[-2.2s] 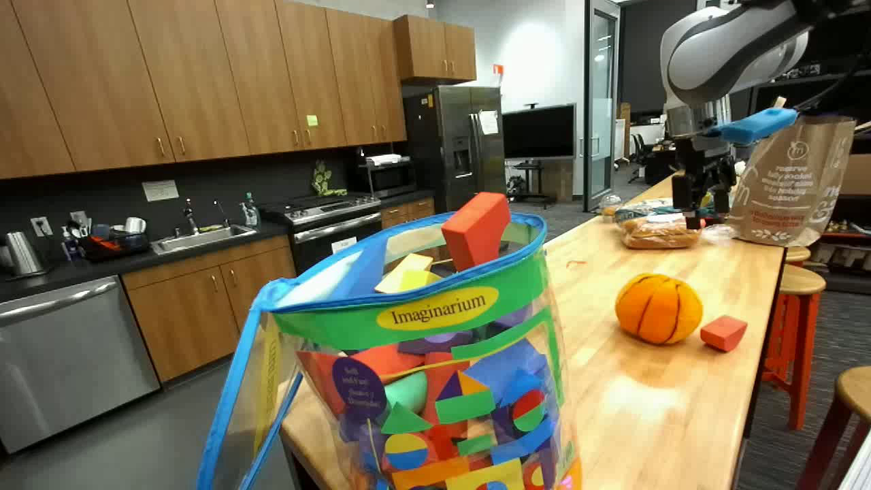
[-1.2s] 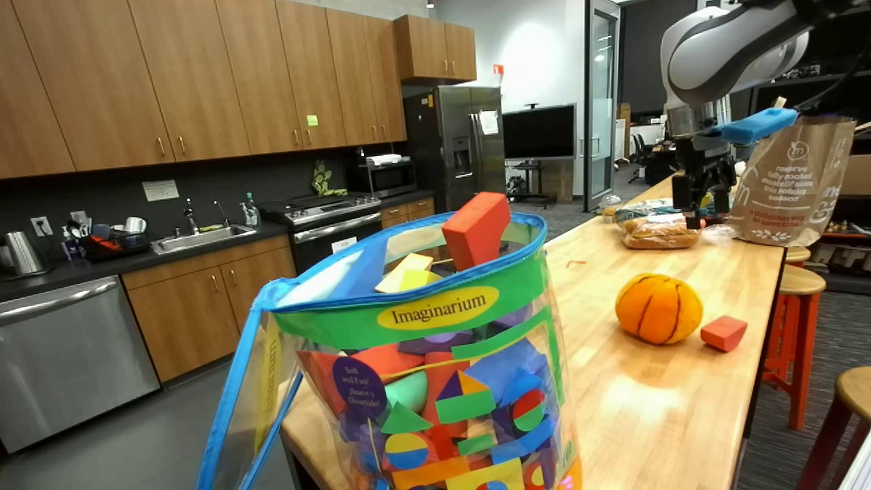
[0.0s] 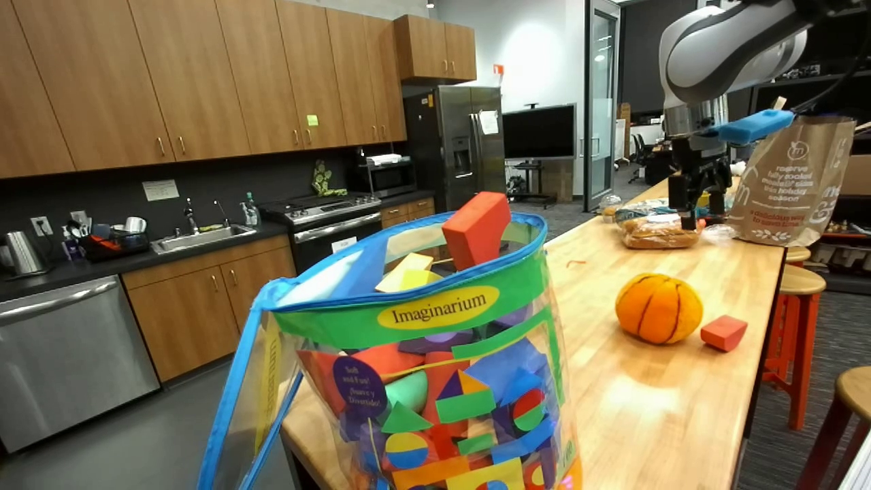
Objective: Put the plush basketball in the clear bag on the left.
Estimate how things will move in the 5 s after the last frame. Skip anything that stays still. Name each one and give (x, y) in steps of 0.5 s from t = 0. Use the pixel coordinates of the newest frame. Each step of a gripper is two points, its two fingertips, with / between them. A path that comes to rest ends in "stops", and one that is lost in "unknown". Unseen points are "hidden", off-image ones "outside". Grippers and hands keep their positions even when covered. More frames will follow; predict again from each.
orange plush basketball: (659, 309) (659, 309) (659, 309) (659, 309) (659, 309) (659, 309) (659, 310) (660, 313) (661, 314) (654, 304) (649, 269)
gripper: (717, 216)/(691, 231) (691, 222)/(668, 232) (681, 233)/(661, 243) (673, 246)/(656, 257) (663, 252)/(643, 264) (671, 269)/(652, 282) (673, 277)/(654, 289) (672, 294)/(655, 309) (672, 300)/(656, 316) (663, 302)/(654, 310) (655, 266)/(650, 269)

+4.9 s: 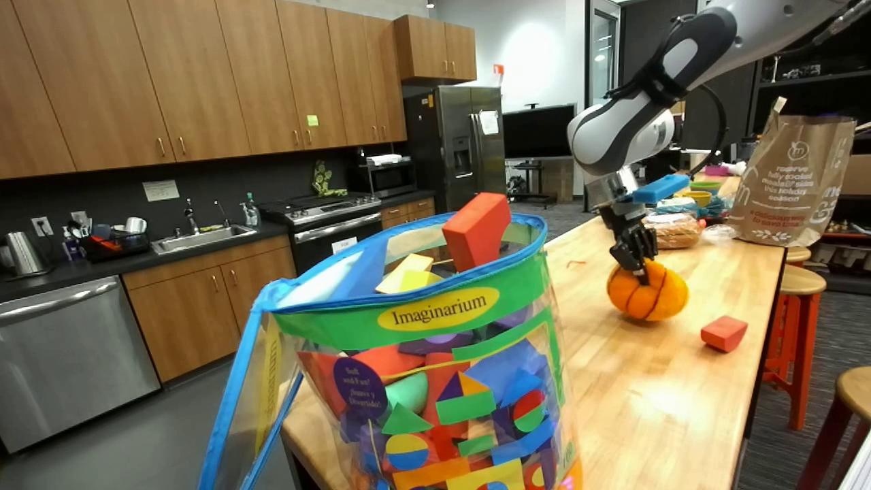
orange plush basketball: (646, 291) (657, 207) (635, 107) (580, 40) (525, 21) (493, 38) (466, 92) (460, 125) (460, 132) (461, 134) (469, 153)
gripper: (654, 283)/(648, 287) (664, 205)/(660, 208) (646, 102)/(641, 105) (589, 33)/(586, 39) (534, 8)/(535, 15) (504, 29)/(511, 36) (478, 81)/(491, 88) (464, 113)/(491, 125) (460, 110)/(497, 126) (460, 110)/(497, 126) (462, 124)/(514, 147)

